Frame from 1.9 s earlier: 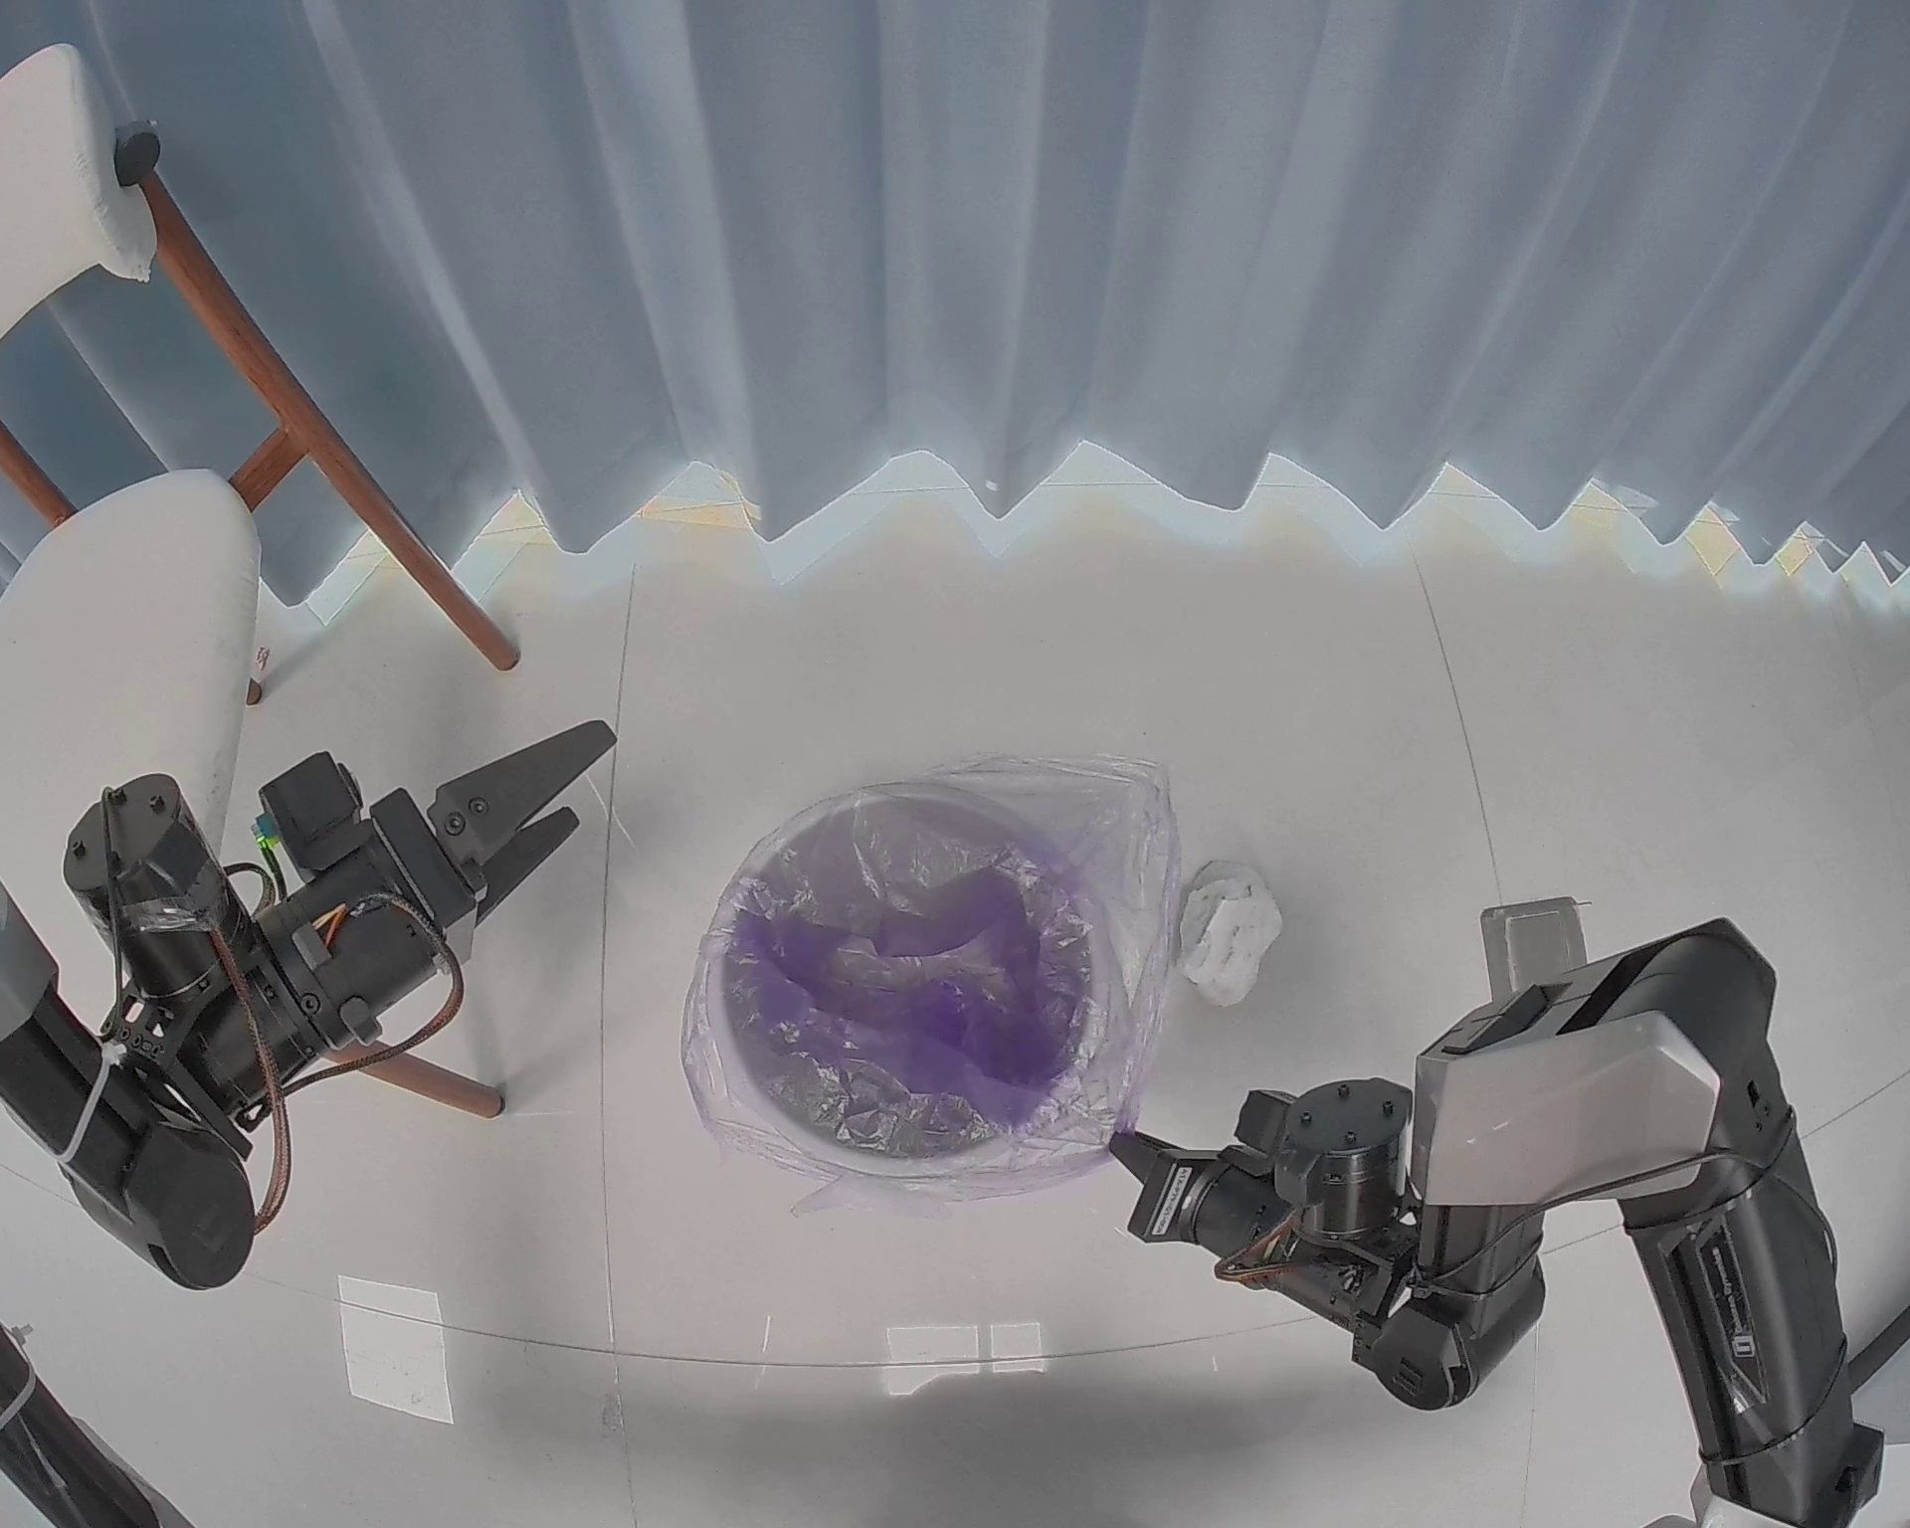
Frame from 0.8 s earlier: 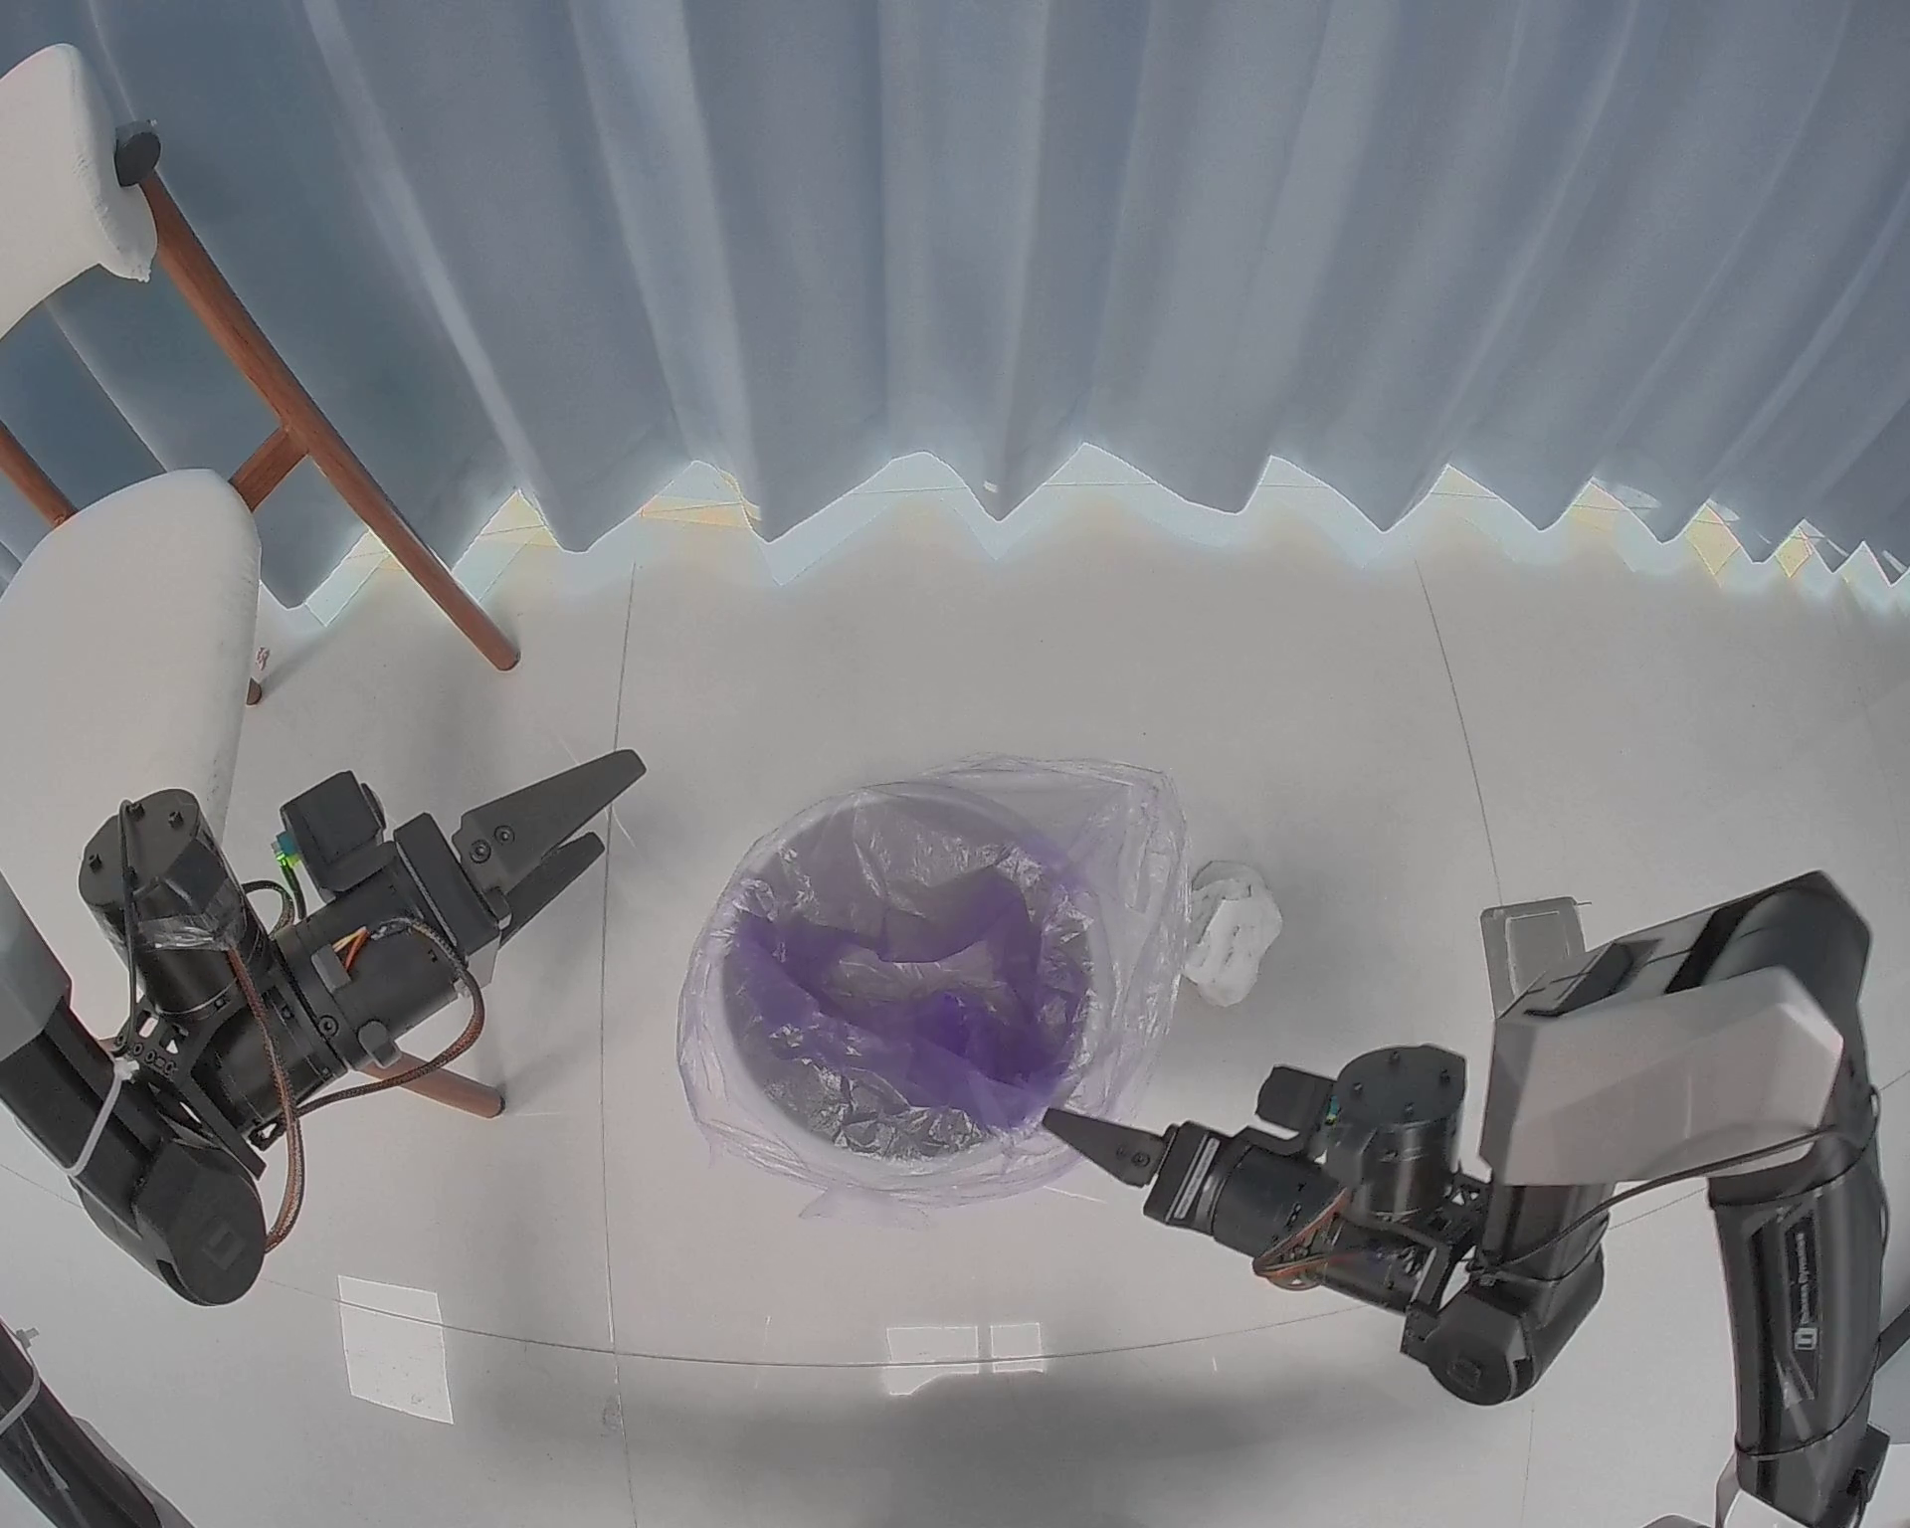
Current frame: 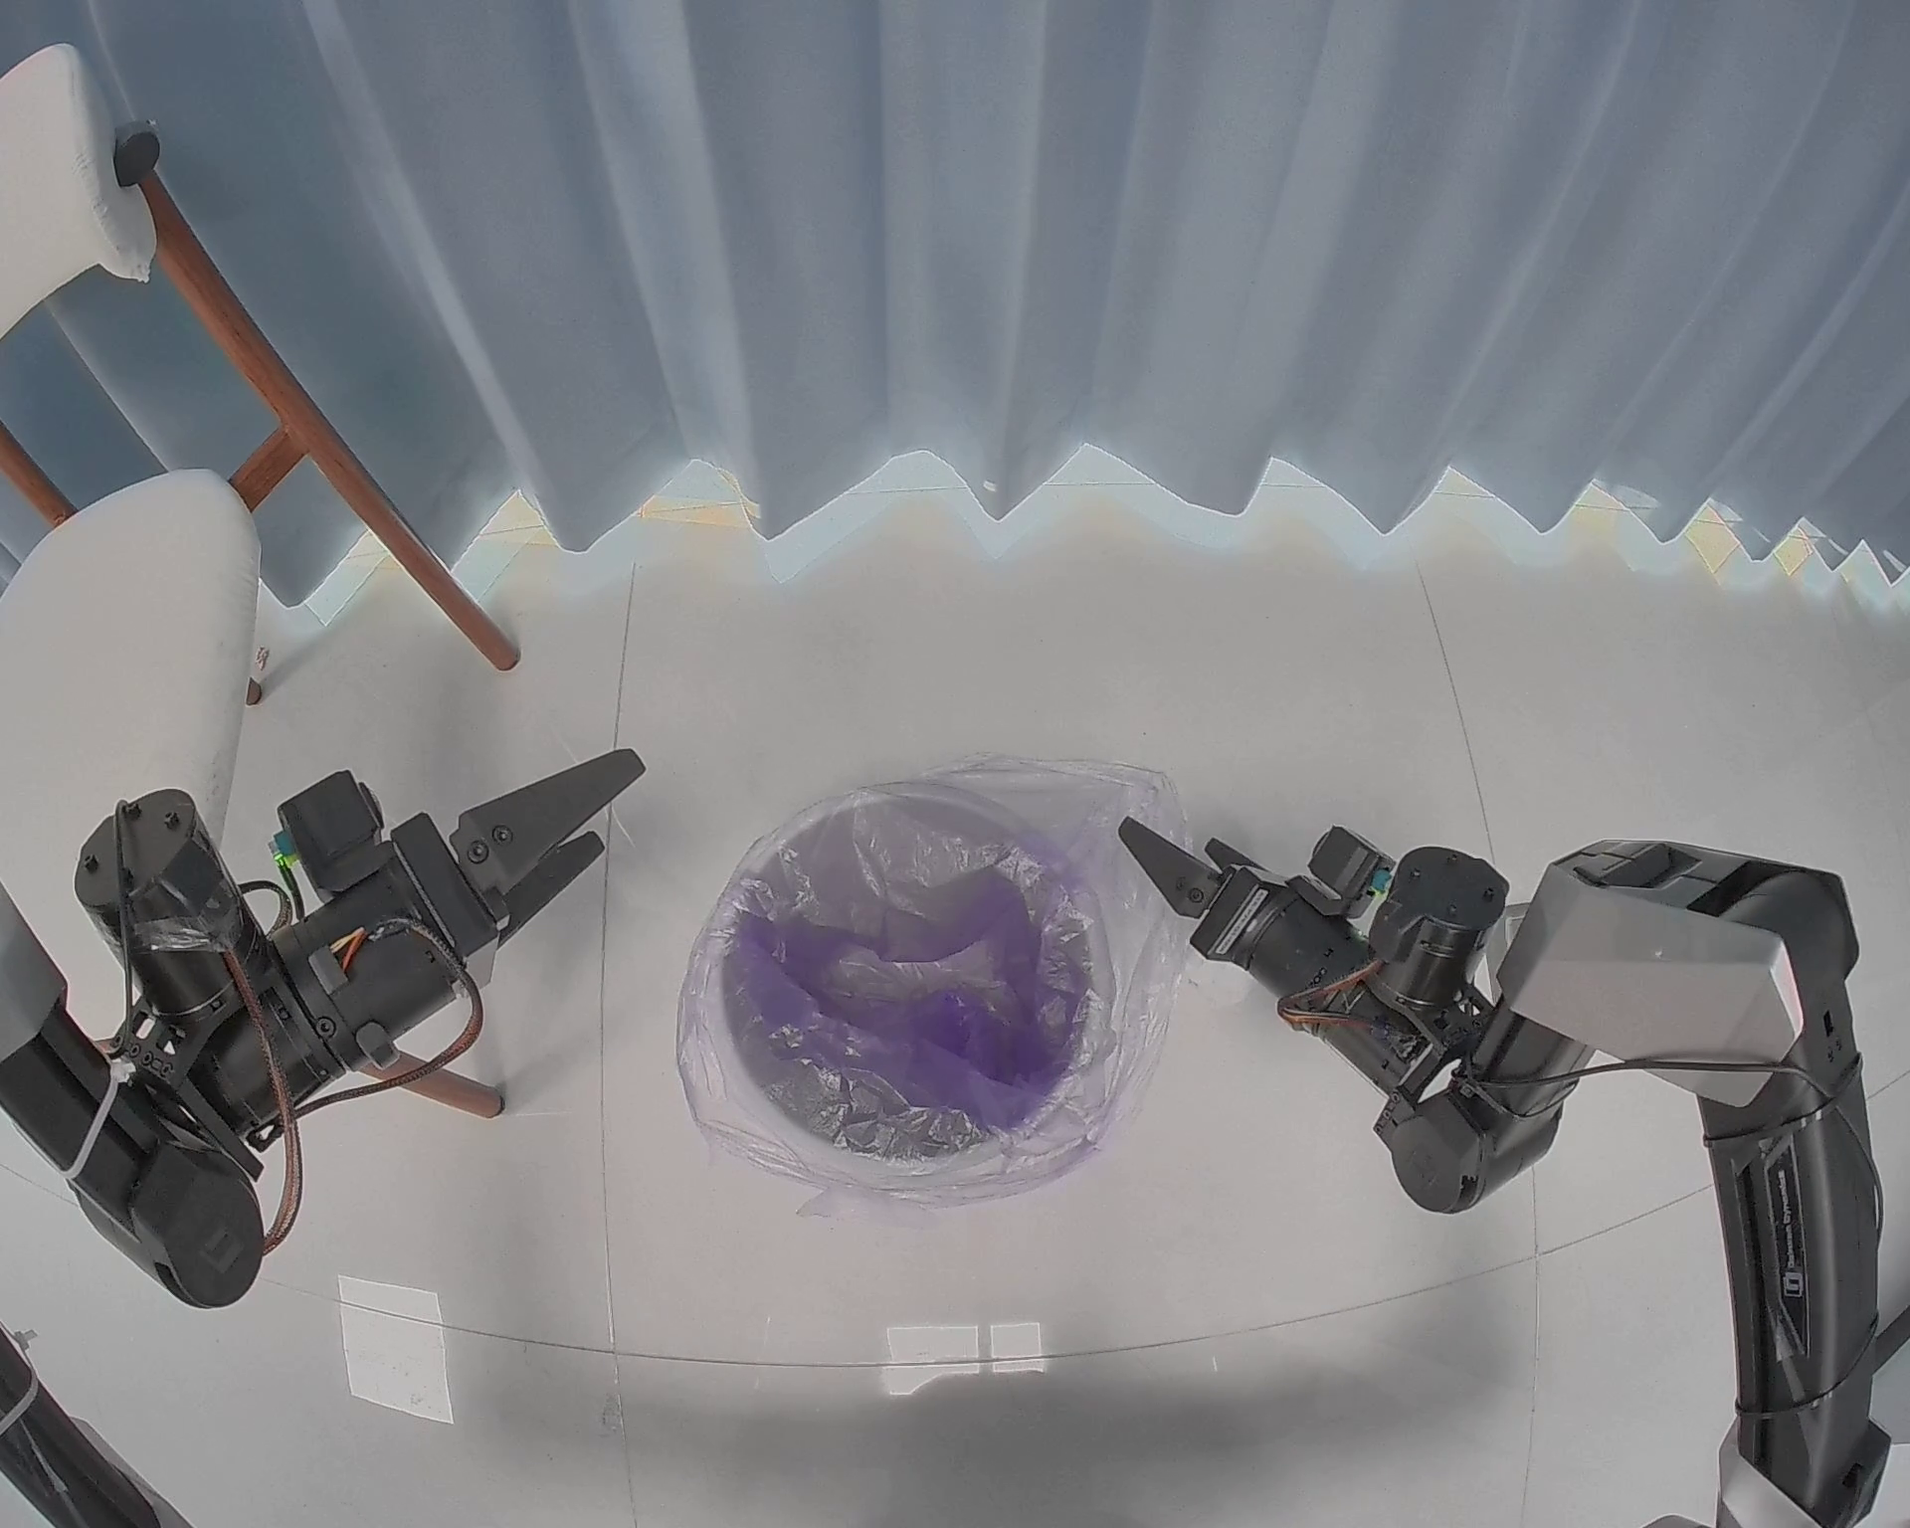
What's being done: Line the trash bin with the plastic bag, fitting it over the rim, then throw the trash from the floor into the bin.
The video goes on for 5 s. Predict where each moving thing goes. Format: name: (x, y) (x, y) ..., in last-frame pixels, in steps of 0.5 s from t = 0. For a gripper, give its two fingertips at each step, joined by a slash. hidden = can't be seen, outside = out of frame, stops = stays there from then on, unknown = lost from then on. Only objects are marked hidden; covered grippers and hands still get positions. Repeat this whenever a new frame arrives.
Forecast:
robot's left gripper: (595, 840)/(630, 767) (597, 844)/(632, 772) (604, 850)/(639, 778) (614, 880)/(652, 808) (684, 1007)/(737, 942) (716, 1105)/(777, 1043) (727, 1167)/(791, 1108) (690, 1196)/(765, 1157) (666, 1175)/(733, 1122) (679, 1139)/(748, 1078) (716, 1126)/(737, 1109)
robot's right gripper: (1132, 833)/(1214, 856) (1164, 862)/(1167, 865) (1158, 908)/(1167, 916) (1178, 886)/(1233, 966) (1227, 935)/(1285, 1016) (1178, 1039)/(1245, 1108) stops

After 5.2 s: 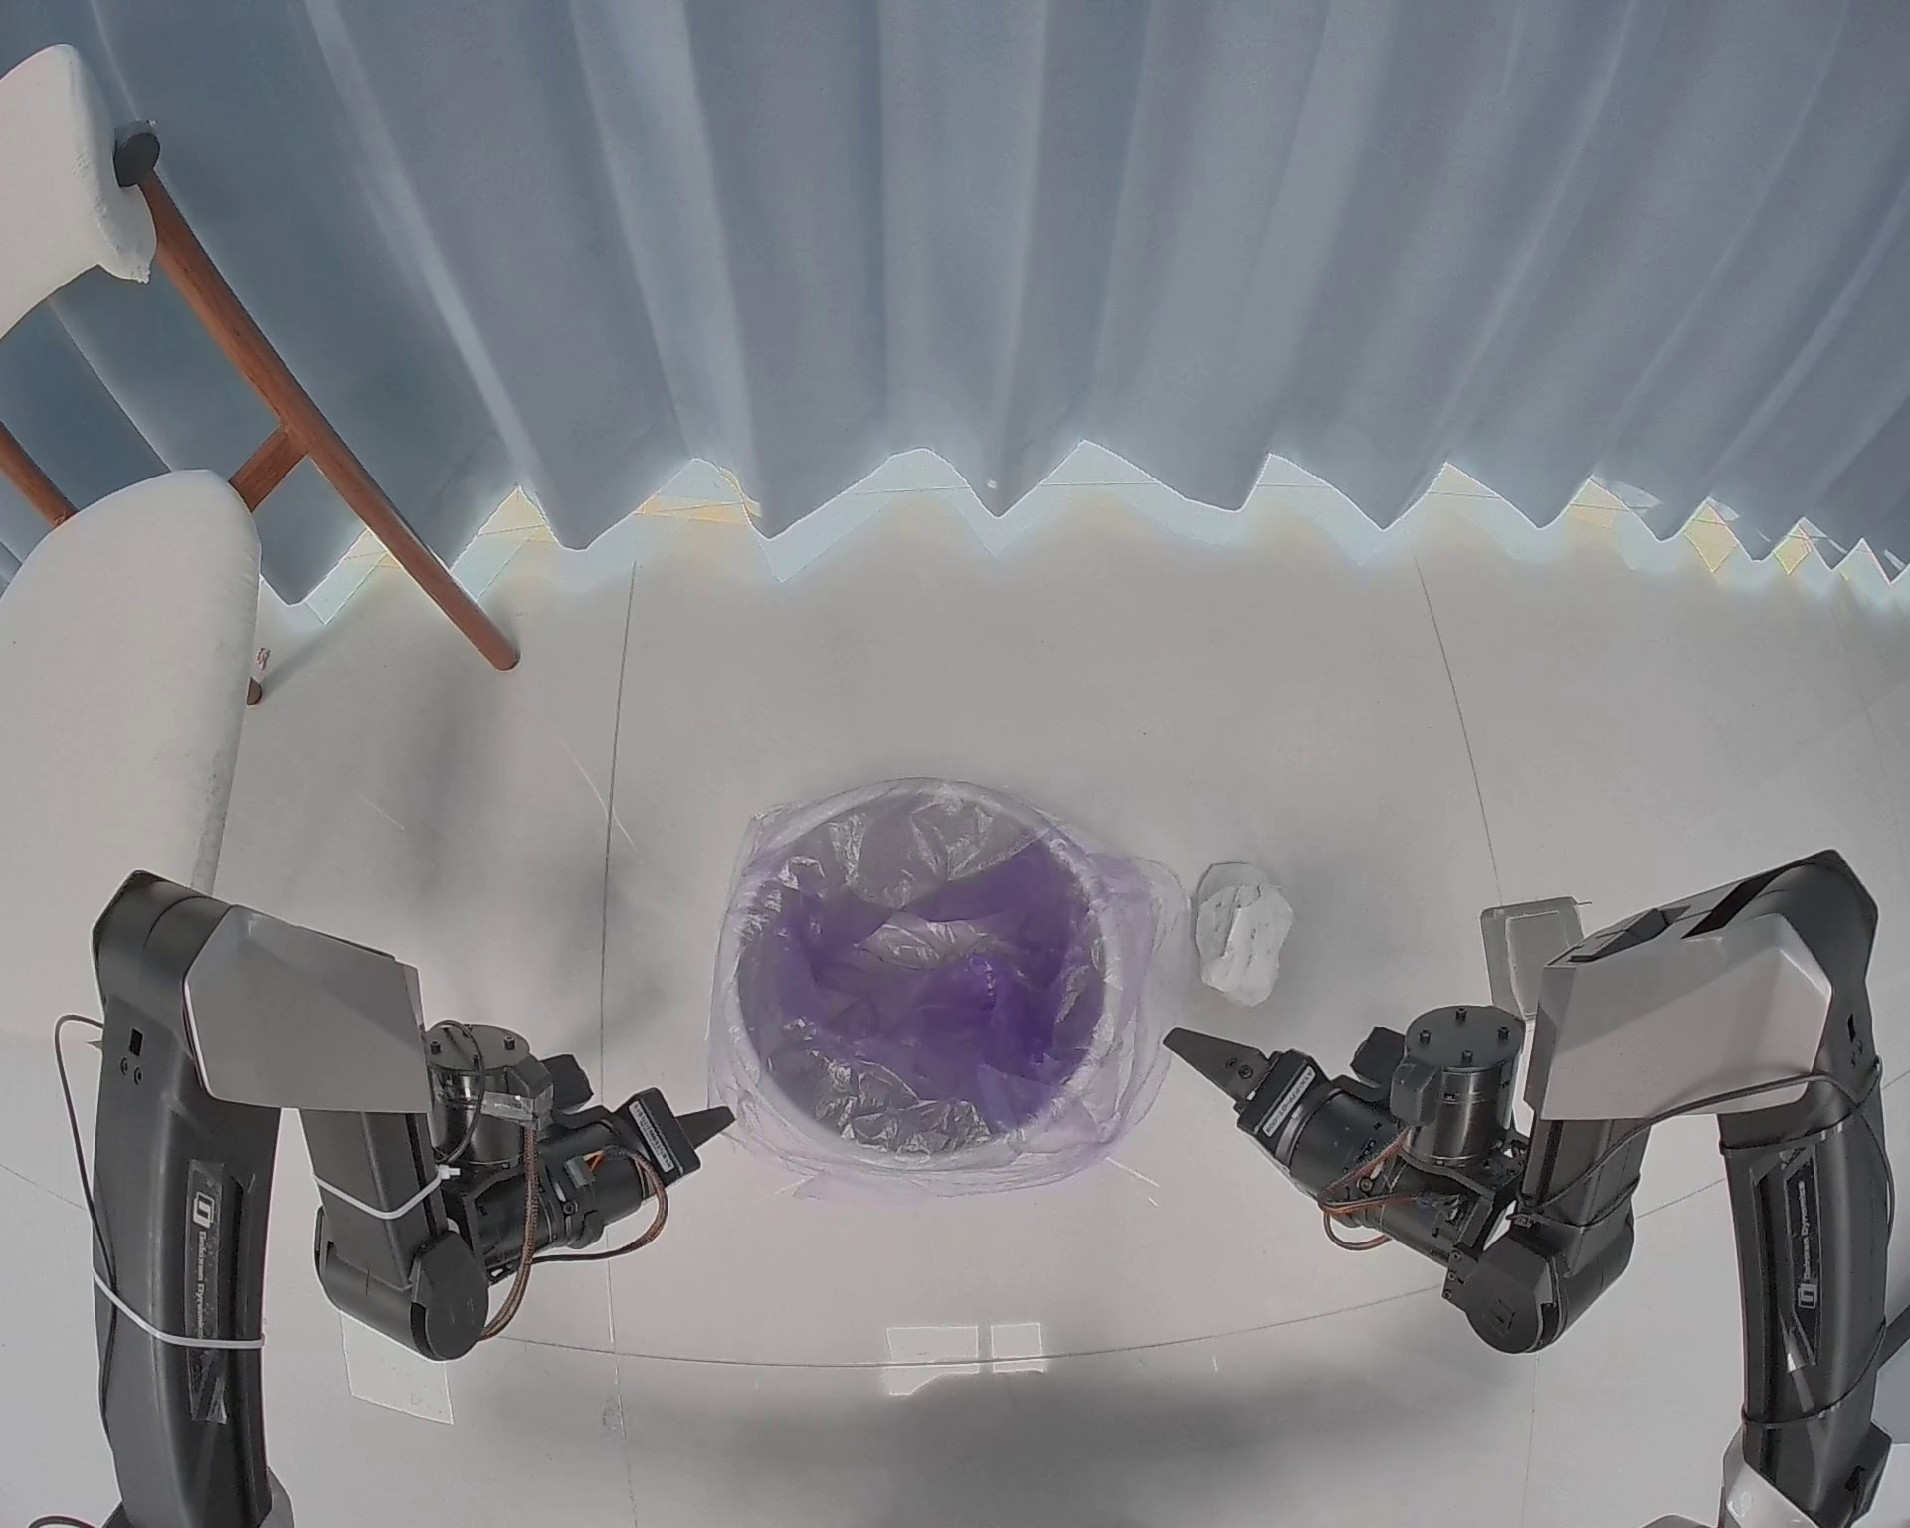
round trash bin: (922, 973) (922, 973) (922, 973) (922, 973) (922, 973) (922, 973) (922, 973) (922, 973) (922, 973) (923, 980) (925, 1013)
purple plastic bag: (937, 982) (919, 976) (919, 977) (919, 978) (919, 979) (919, 979) (919, 979) (919, 979) (919, 979) (919, 985) (919, 1017)
robot's left gripper: (724, 1120)/(728, 1118) (694, 1120)/(698, 1118) (681, 1138)/(714, 1127) (626, 1081)/(716, 1041) (571, 949)/(652, 912) (496, 755)/(566, 713) (500, 724)/(565, 685) (528, 729)/(600, 702) (547, 743)/(630, 738) (579, 766)/(666, 770) (580, 765)/(669, 768)
robot's right gripper: (1177, 1047)/(1243, 1114) (1178, 1044)/(1245, 1111) (1178, 1046)/(1245, 1113) (1178, 1046)/(1245, 1113) (1179, 1050)/(1247, 1118) (1180, 1041)/(1249, 1109) (1169, 1053)/(1244, 1114) (1068, 1095)/(1166, 1153) (989, 1021)/(1114, 1084) (989, 1067)/(1080, 1100) (1085, 1070)/(1105, 1068)

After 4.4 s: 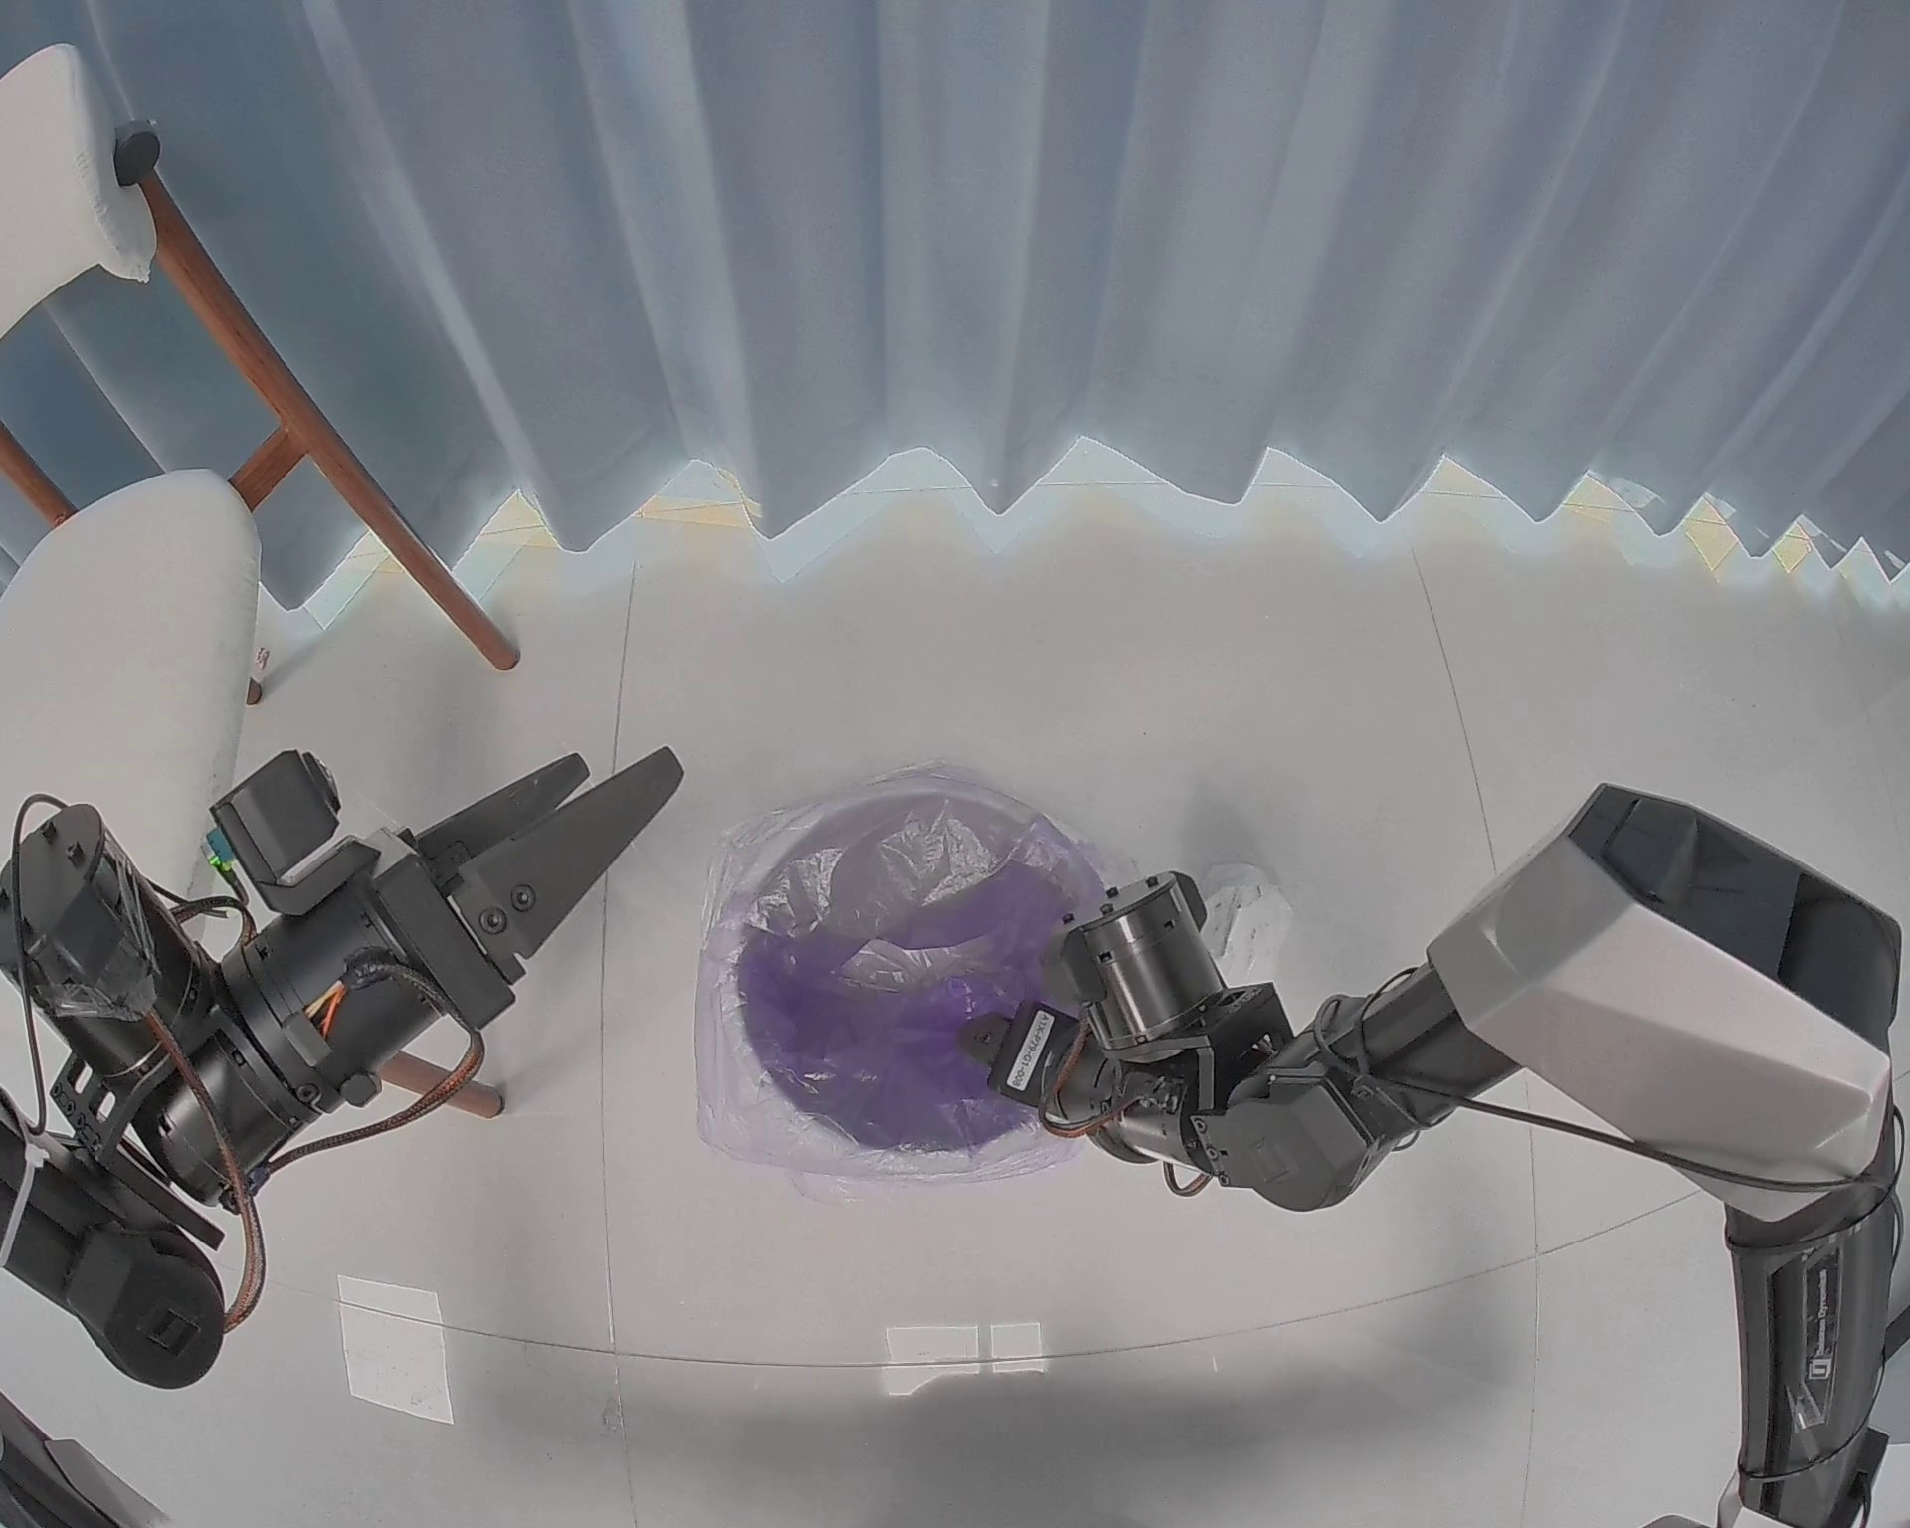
round trash bin: (922, 973) (924, 1007) (926, 1041) (928, 1074) stops
purple plastic bag: (919, 979) (919, 1011) (919, 1043) (919, 1074) stops
robot's left gripper: (577, 764)/(664, 769) (582, 766)/(670, 769) (581, 768)/(670, 770) (586, 782)/(677, 787) (572, 792)/(663, 792) (540, 938)/(631, 919) (540, 1119)/(629, 1097) (585, 1158)/(673, 1141) (643, 1125)/(722, 1115) (703, 1097)/(707, 1097) (692, 1107)/(708, 1105)
robot's right gripper: (972, 1040)/(1096, 1091) (1073, 1082)/(1092, 1082) (1081, 1002)/(1099, 997) (1034, 986)/(1144, 968) (1056, 927)/(1193, 916) (1277, 978)/(1340, 1027) (1281, 1128)/(1345, 1177) (1267, 1148)/(1332, 1197) stops

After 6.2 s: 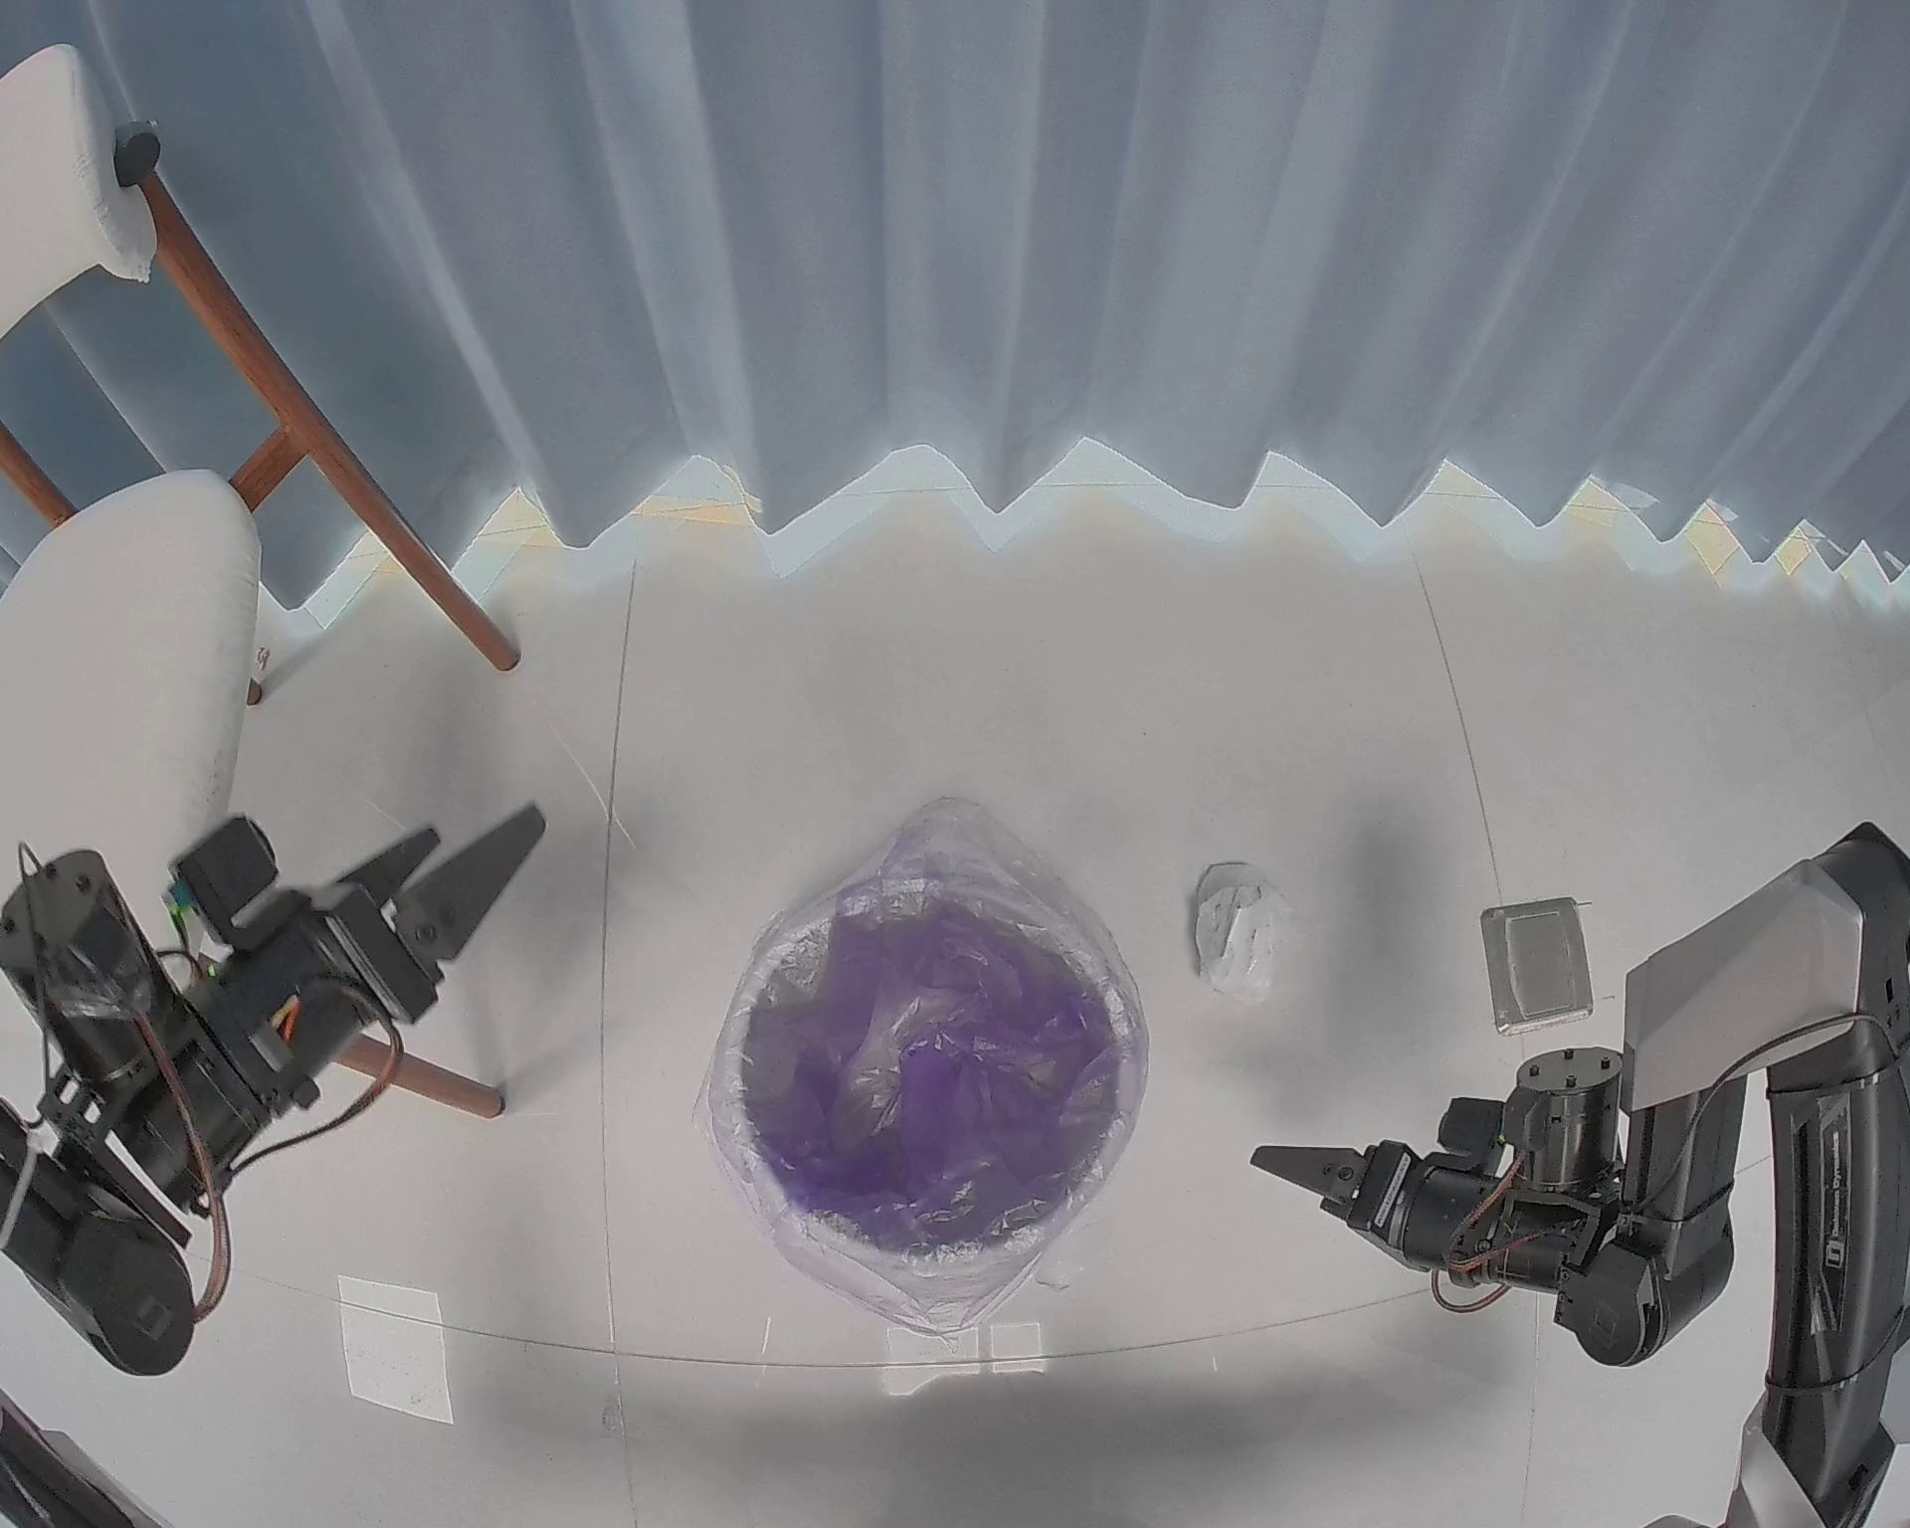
crumpled white paper: (1241, 931) (1241, 931) (1241, 931) (1241, 931) (1241, 931) (1242, 931) (1247, 931) (1259, 938) (1299, 956) (1272, 988) (1103, 1039)
robot's left gripper: (435, 830)/(533, 816) (546, 472)/(643, 436) (404, 477)/(474, 430) (309, 443)/(347, 401) (280, 452)/(329, 424) (220, 438)/(266, 392) (221, 444)/(269, 400) (222, 445)/(270, 403) (220, 443)/(266, 402) stops
robot's right gripper: (1262, 1166)/(1330, 1211) (1261, 1157)/(1335, 1203) (1235, 994)/(1305, 1055) (1232, 840)/(1324, 900) (1272, 846)/(1367, 894) (1250, 906)/(1349, 936) (1219, 908)/(1321, 928) (1260, 923)/(1268, 924) (1313, 940)/(1322, 942) (1355, 995)/(1365, 995) (1187, 1043)/(1198, 1039)

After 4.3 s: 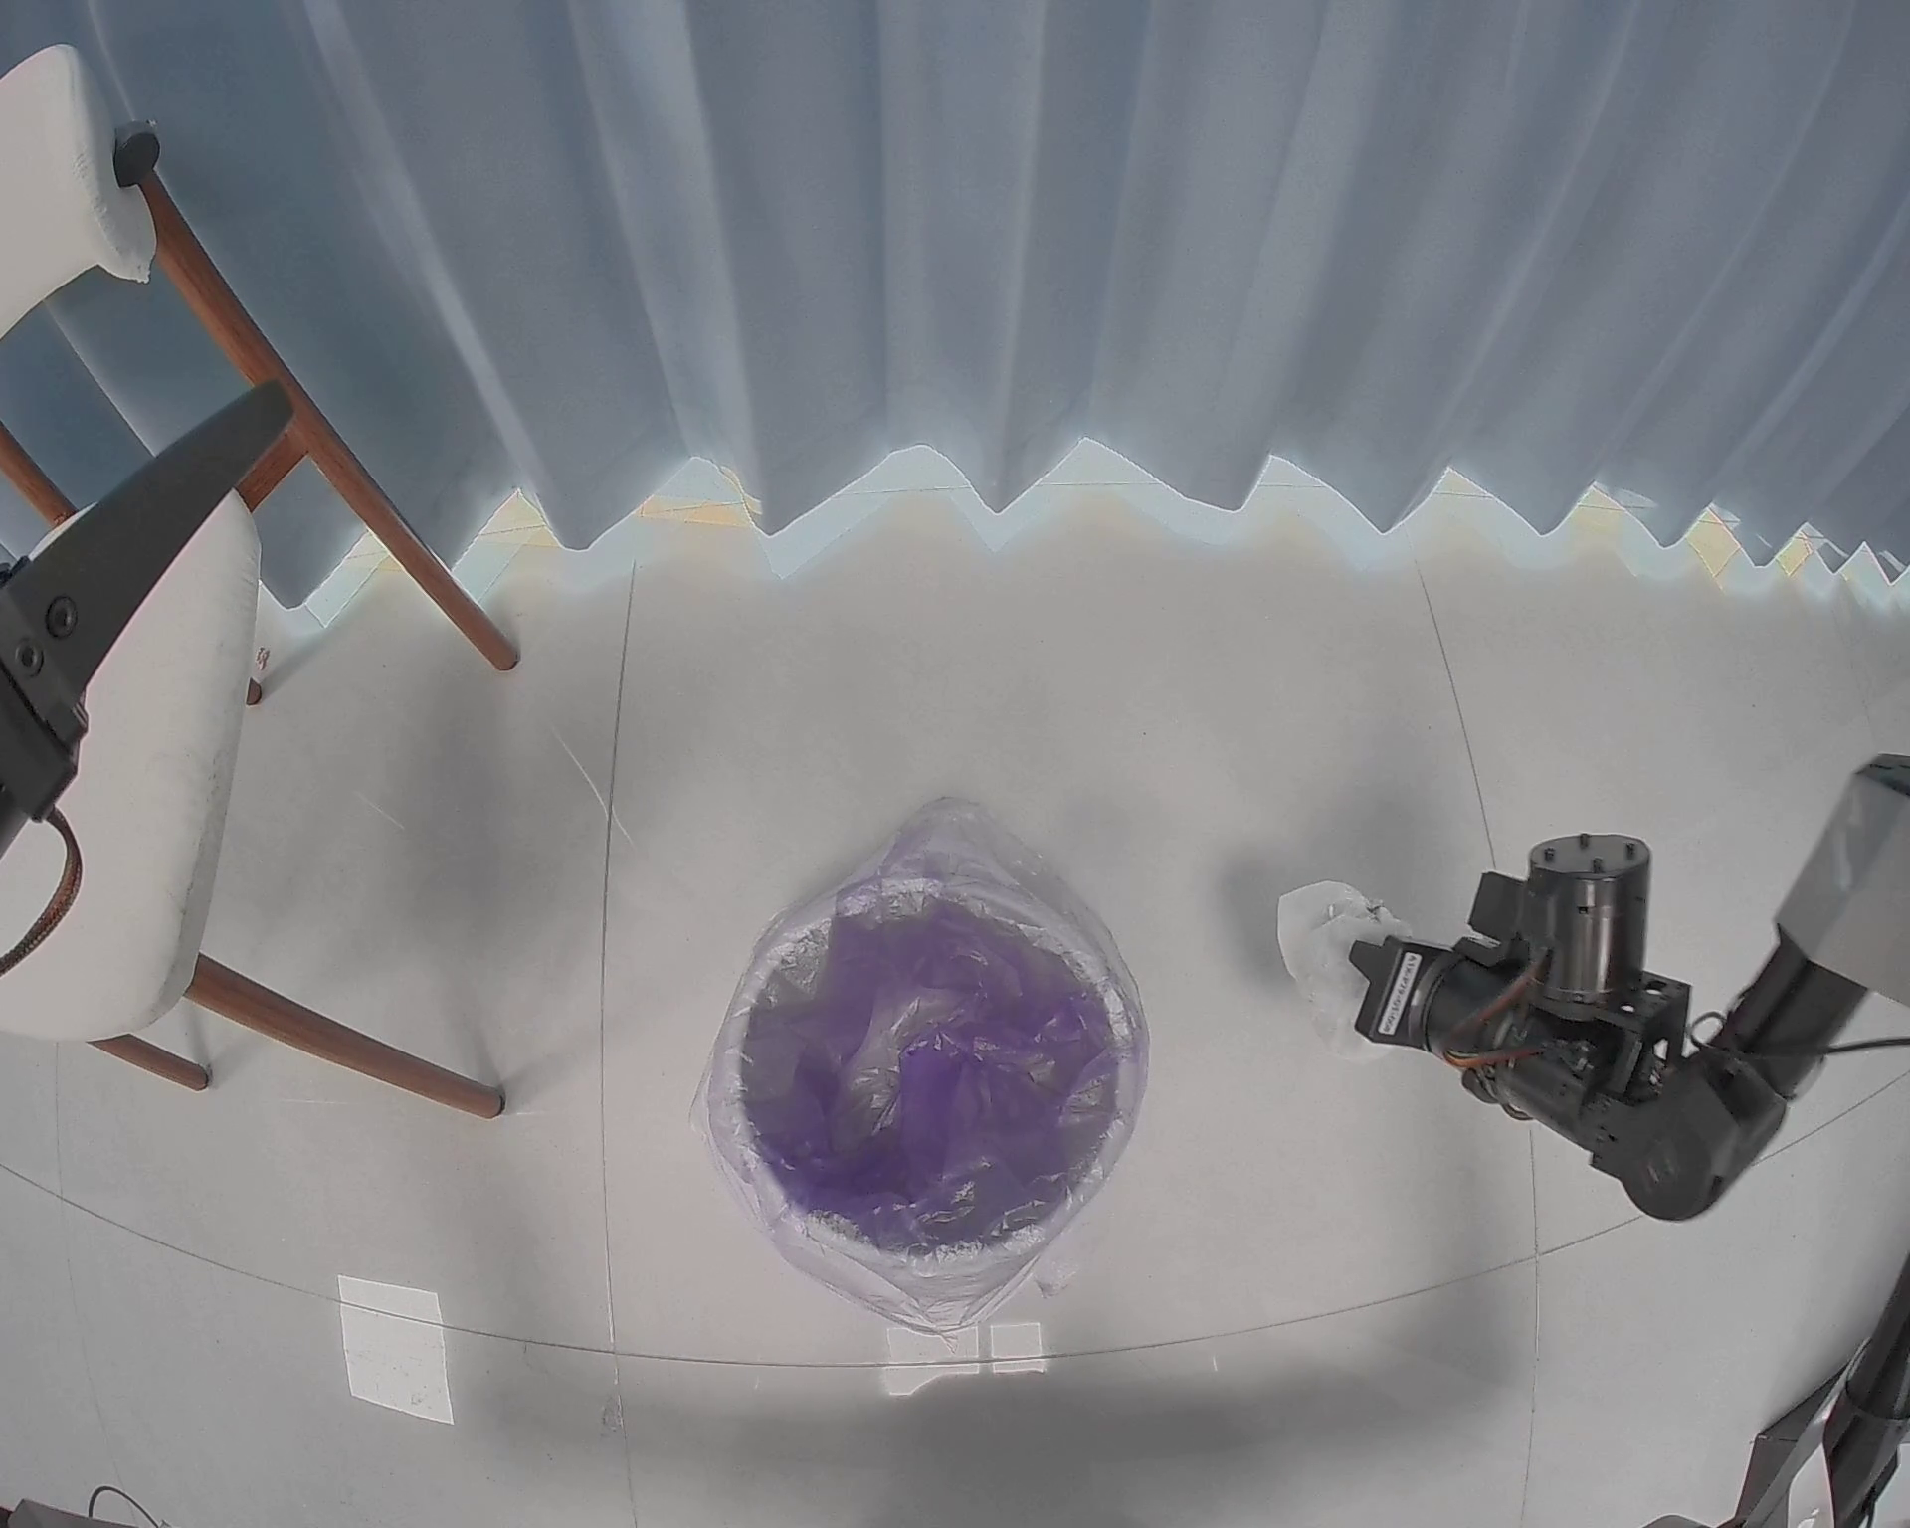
crumpled white paper: (1340, 967) (1171, 1018) (1021, 1052) (960, 1031) (957, 1077) stops
robot's left gripper: (218, 441)/(263, 399) (218, 440)/(259, 400) (217, 441)/(255, 403) (218, 442)/(256, 408) (217, 442)/(255, 408) (214, 442)/(254, 409) (170, 517)/(239, 496) (59, 892)/(134, 940) (62, 1257)/(193, 1313) (79, 1275)/(214, 1346) (96, 1286)/(234, 1364)
robot's right gripper: (1362, 957)/(1372, 959) (1290, 1050)/(1300, 1048) (1017, 1051)/(1029, 1048) (987, 1021)/(998, 1019) (926, 1025)/(1058, 1004) (1095, 847)/(1235, 853) (1678, 697)/(1766, 746) (1855, 1028)/outside (1847, 1218)/outside (1798, 1279)/(1898, 1212) (1802, 1275)/(1902, 1212)

